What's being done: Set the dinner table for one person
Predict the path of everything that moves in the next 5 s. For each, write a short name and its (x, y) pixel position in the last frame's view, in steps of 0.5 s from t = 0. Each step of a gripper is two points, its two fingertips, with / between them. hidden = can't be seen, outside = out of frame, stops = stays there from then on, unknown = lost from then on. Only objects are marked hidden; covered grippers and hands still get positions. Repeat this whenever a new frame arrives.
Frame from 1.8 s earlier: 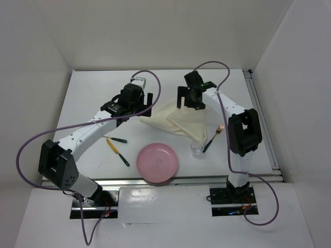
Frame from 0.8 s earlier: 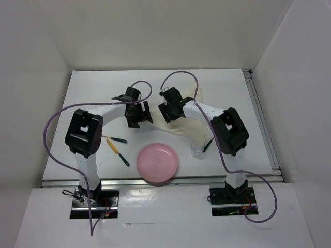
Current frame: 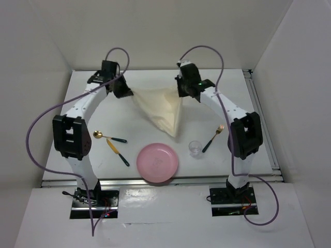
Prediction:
cream cloth placemat: (161, 107) (159, 106) (158, 106) (157, 105) (155, 100) (161, 99) (161, 100) (164, 102) (161, 107) (158, 109) (159, 109)
robot's left gripper: (132, 94)/(132, 94) (125, 74)/(136, 68) (108, 101)/(119, 96) (118, 124)/(125, 120) (120, 93)/(120, 93) (112, 107)/(121, 101) (130, 96)/(138, 92) (141, 97)/(149, 94) (135, 112)/(143, 109) (133, 97)/(143, 93) (132, 107)/(143, 103)
robot's right gripper: (181, 92)/(181, 92) (194, 104)/(194, 104) (199, 116)/(199, 116) (196, 111)/(196, 111) (200, 106)/(200, 106) (197, 108)/(197, 108) (194, 112)/(194, 112) (194, 122)/(194, 122) (200, 122)/(200, 122) stops

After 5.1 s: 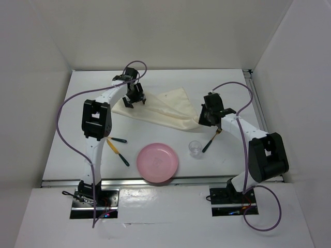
cream cloth placemat: (159, 109) (159, 109) (159, 108) (151, 86) (163, 90) (162, 106) (161, 115) (161, 114) (162, 114) (162, 111) (163, 109)
robot's left gripper: (133, 107)/(144, 103) (138, 105)/(143, 103) (141, 99)/(141, 99) (121, 53)/(121, 53) (109, 69)/(109, 69) (111, 75)/(111, 75) (117, 91)/(129, 84) (125, 104)/(125, 104) (132, 114)/(132, 114) (133, 109)/(135, 108) (116, 94)/(131, 89)
robot's right gripper: (201, 122)/(201, 122) (201, 123)/(201, 123) (202, 122)/(202, 122) (209, 82)/(209, 82) (223, 69)/(223, 69) (212, 69)/(212, 69) (194, 87)/(207, 90) (196, 108)/(196, 108) (196, 114)/(196, 114) (197, 109)/(198, 109) (201, 115)/(213, 119)

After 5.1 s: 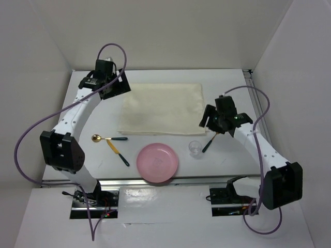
clear glass: (195, 148) (195, 148) (194, 118) (192, 90) stops
gold spoon with green handle: (110, 138) (110, 138) (110, 138) (110, 138) (110, 138) (110, 138) (110, 138) (110, 137) (120, 120) (154, 102) (187, 108)
robot's left gripper: (114, 95)/(129, 90) (118, 102)/(133, 98) (119, 104)/(133, 100) (116, 117)/(132, 113) (109, 140)/(125, 133) (105, 149)/(118, 141) (112, 141)/(120, 134) (115, 141)/(119, 136) (110, 130)/(112, 128) (164, 107)/(167, 106) (187, 114)/(190, 113)
robot's right gripper: (200, 124)/(212, 129) (196, 149)/(204, 152) (202, 130)/(202, 130) (197, 92)/(197, 92) (196, 94)/(197, 94) (190, 86)/(204, 90) (193, 75)/(206, 78) (193, 78)/(206, 82) (193, 78)/(207, 82) (209, 88)/(222, 95) (218, 103)/(231, 112)

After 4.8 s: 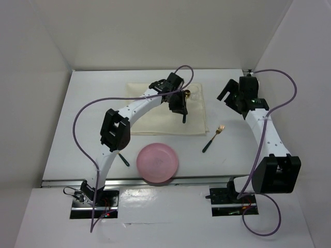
pink plate: (157, 163) (157, 163) (157, 163) (157, 163) (157, 162) (154, 137) (154, 104) stops
gold spoon with green handle: (186, 106) (189, 112) (190, 115) stops
gold knife with green handle: (118, 152) (118, 152) (118, 152) (118, 152) (118, 152) (118, 152) (118, 152) (118, 152) (119, 152) (132, 139) (187, 113)
robot's left gripper: (184, 113)/(186, 113) (189, 118)/(192, 118) (187, 123)/(196, 120) (155, 103)/(166, 101) (107, 110)/(117, 106) (96, 107)/(106, 102) (108, 127)/(116, 123) (116, 156)/(127, 149) (121, 163)/(126, 159) (134, 149)/(135, 148) (186, 121)/(188, 121)
robot's right gripper: (219, 97)/(232, 106) (218, 111)/(231, 119) (215, 114)/(229, 122) (183, 143)/(197, 145) (173, 160)/(179, 160) (172, 144)/(172, 144) (172, 104)/(172, 104) (167, 105)/(177, 107) (164, 86)/(176, 88) (187, 89)/(199, 92) (216, 123)/(227, 131)

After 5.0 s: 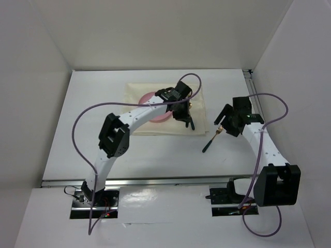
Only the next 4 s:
gold fork with green handle: (213, 138) (213, 138) (213, 138) (210, 137) (186, 112) (146, 102) (133, 106) stops
robot's left gripper: (186, 121)/(188, 121) (187, 124)/(189, 123) (184, 124)/(195, 123) (183, 104)/(196, 104) (157, 95)/(170, 94) (119, 86)/(133, 81) (122, 96)/(135, 92) (117, 96)/(131, 92) (110, 95)/(127, 88)
robot's right gripper: (216, 123)/(227, 131) (213, 133)/(223, 141) (207, 135)/(217, 142) (205, 142)/(208, 143) (200, 125)/(200, 125) (139, 107)/(139, 107) (132, 112)/(132, 112) (126, 112)/(135, 113) (139, 88)/(155, 91)

